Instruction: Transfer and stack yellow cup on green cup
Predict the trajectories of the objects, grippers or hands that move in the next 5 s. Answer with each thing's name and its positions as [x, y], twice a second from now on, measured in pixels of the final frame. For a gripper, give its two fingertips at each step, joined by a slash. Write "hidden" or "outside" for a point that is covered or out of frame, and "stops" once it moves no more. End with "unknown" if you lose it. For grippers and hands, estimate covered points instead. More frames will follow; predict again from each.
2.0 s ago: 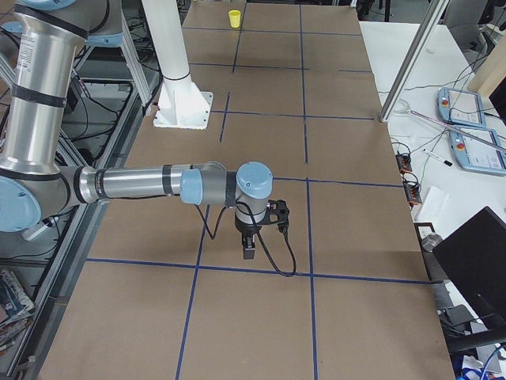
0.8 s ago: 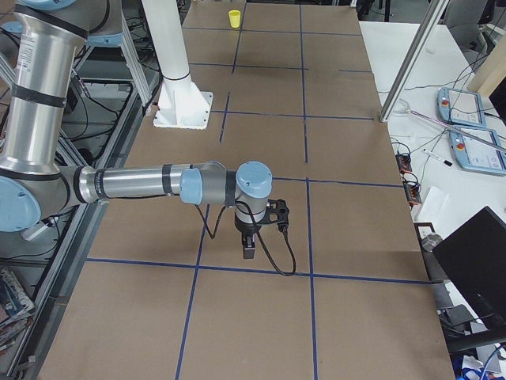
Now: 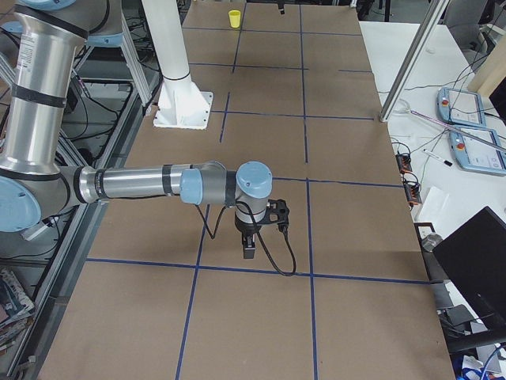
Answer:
robot's left gripper: [284, 3]/[284, 12] [271, 9]/[276, 19] [258, 15]/[269, 22] [244, 16]/[257, 19] [230, 20]/[243, 22] [229, 21]/[242, 23] [230, 19]/[242, 21] [231, 19]/[243, 20] stops

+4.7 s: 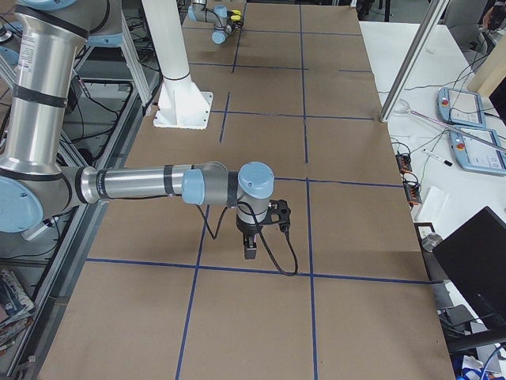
yellow cup: [235, 19] [236, 14] [240, 9] [251, 3] [263, 1] [278, 1] [292, 1] [311, 3] [319, 15] [319, 34] [319, 53]
robot's left gripper: [231, 17]/[243, 19] [234, 14]/[242, 15] [235, 6]/[244, 8] outside/[255, 2] outside outside outside [313, 1]/[314, 5] [331, 5]/[332, 9] [332, 27]/[333, 32] [322, 52]/[324, 59]
robot's right gripper: [246, 229]/[248, 255] [246, 229]/[248, 255] [246, 228]/[248, 255] [246, 229]/[248, 255] [246, 228]/[248, 254] [246, 227]/[247, 254] [246, 227]/[247, 253] [246, 227]/[248, 253] [248, 225]/[250, 251] [254, 218]/[258, 244] [272, 193]/[278, 217]

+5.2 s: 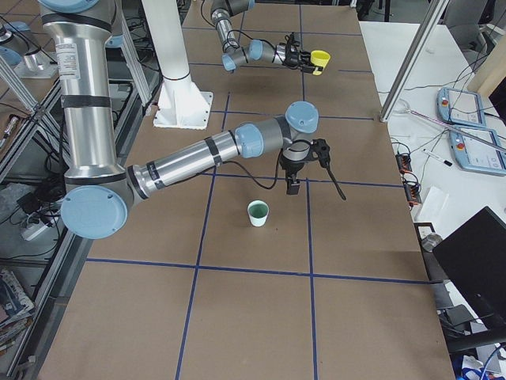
yellow cup: [319, 63] hidden [311, 74] [310, 75] [310, 76] [310, 76] [310, 76] [310, 76] [310, 76] [311, 74] [317, 64]
robot's left gripper: [322, 60]/[323, 68] [317, 68]/[319, 76] [314, 72]/[315, 80] stops
robot's right gripper: [285, 170]/[289, 192] [299, 112]/[300, 131] [309, 80]/[309, 96] [320, 57]/[320, 70] [312, 64]/[314, 75] [312, 68]/[313, 78] [313, 71]/[314, 81] [312, 75]/[313, 82] [309, 77]/[311, 83] [310, 79]/[310, 79] [311, 77]/[311, 77]

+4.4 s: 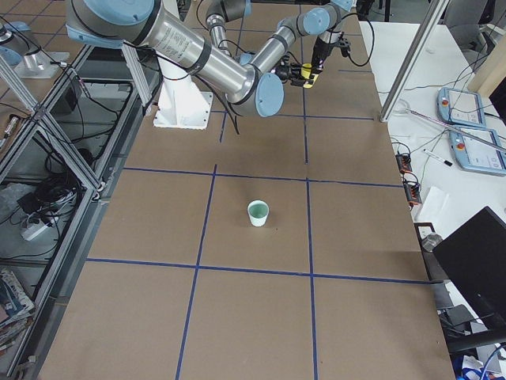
yellow cup: [310, 76] [316, 66] [322, 57] [324, 56] [316, 76] [308, 97] [288, 133] [260, 179] [256, 193] [255, 199] [256, 205]
robot's left gripper: [313, 73]/[314, 82] [313, 73]/[314, 82] [310, 72]/[312, 84] [307, 75]/[308, 87] [307, 66]/[305, 79] [312, 57]/[309, 68] [301, 40]/[298, 51] [295, 38]/[294, 49] stops
robot's right gripper: [310, 79]/[310, 79] [311, 78]/[311, 78] [315, 72]/[315, 73] [330, 49]/[330, 49] [333, 60]/[333, 61] [315, 97]/[315, 97] [289, 138]/[289, 139] [263, 187]/[263, 187] [257, 201]/[257, 201] [258, 205]/[258, 206] [258, 207]/[258, 208]

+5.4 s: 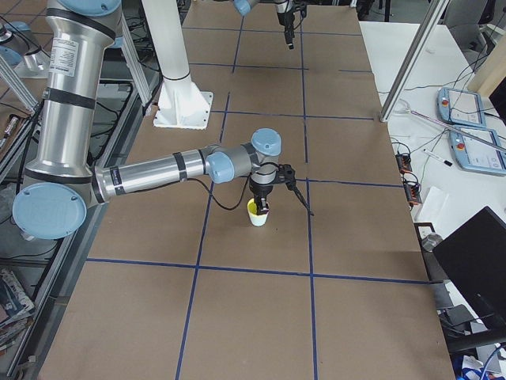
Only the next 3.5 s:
robot's left gripper: [294, 38]/[292, 48] [292, 37]/[289, 47] [296, 14]/[290, 22] outside outside outside stops
robot's right gripper: [257, 203]/[259, 215] [255, 203]/[259, 224] [244, 220]/[248, 244] [233, 229]/[234, 255] [230, 234]/[230, 261] stops

